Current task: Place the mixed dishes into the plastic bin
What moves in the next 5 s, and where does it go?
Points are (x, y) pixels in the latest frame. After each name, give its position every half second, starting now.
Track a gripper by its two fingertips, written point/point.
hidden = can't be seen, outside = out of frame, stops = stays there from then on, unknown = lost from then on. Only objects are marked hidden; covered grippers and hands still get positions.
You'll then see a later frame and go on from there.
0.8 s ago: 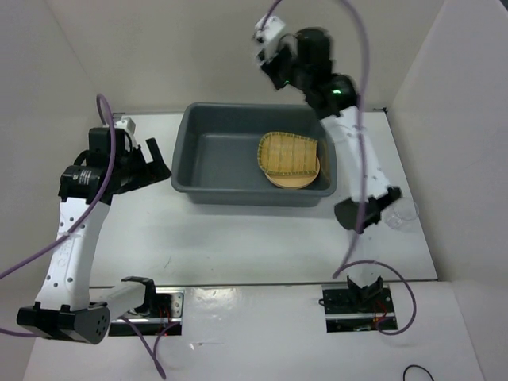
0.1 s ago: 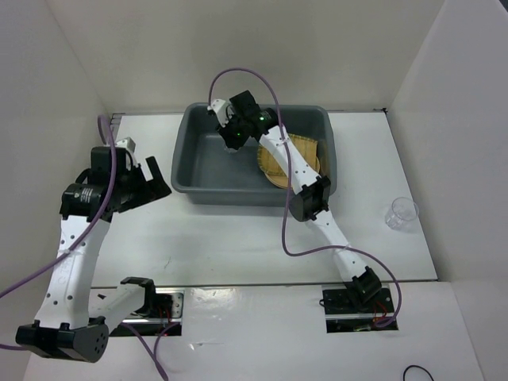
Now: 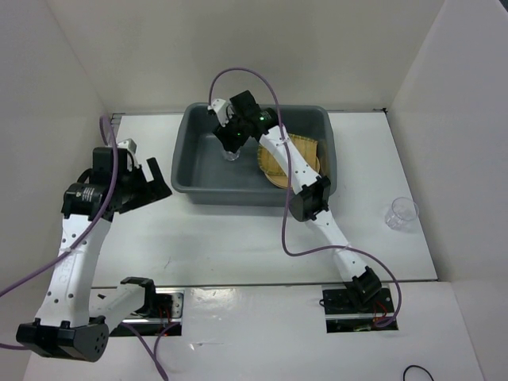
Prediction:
clear plastic cup: (230, 146) (225, 143) (225, 143) (225, 143) (225, 143) (225, 143) (225, 143) hidden hidden (221, 136) (221, 136)
clear plastic cup: (402, 214) (402, 214) (402, 214) (402, 214) hidden hidden hidden (223, 156) (224, 161) stops
robot's left gripper: (142, 202)/(170, 192) (144, 202)/(172, 192) (147, 203)/(174, 193) (152, 200)/(178, 190) (152, 204)/(178, 194) (154, 205)/(179, 195) (154, 203)/(179, 192) (152, 207)/(177, 196) (151, 210)/(176, 199) (149, 212)/(175, 201) (146, 201)/(172, 191)
robot's right gripper: (224, 150)/(232, 139) (243, 113)/(261, 94) (370, 199)/(397, 192) (374, 207)/(401, 202) (390, 206)/(392, 206) (288, 114)/(290, 112) (231, 175)/(232, 174) (217, 161)/(218, 160) (216, 165)/(217, 163) (217, 179)/(226, 161) (261, 97)/(285, 74)

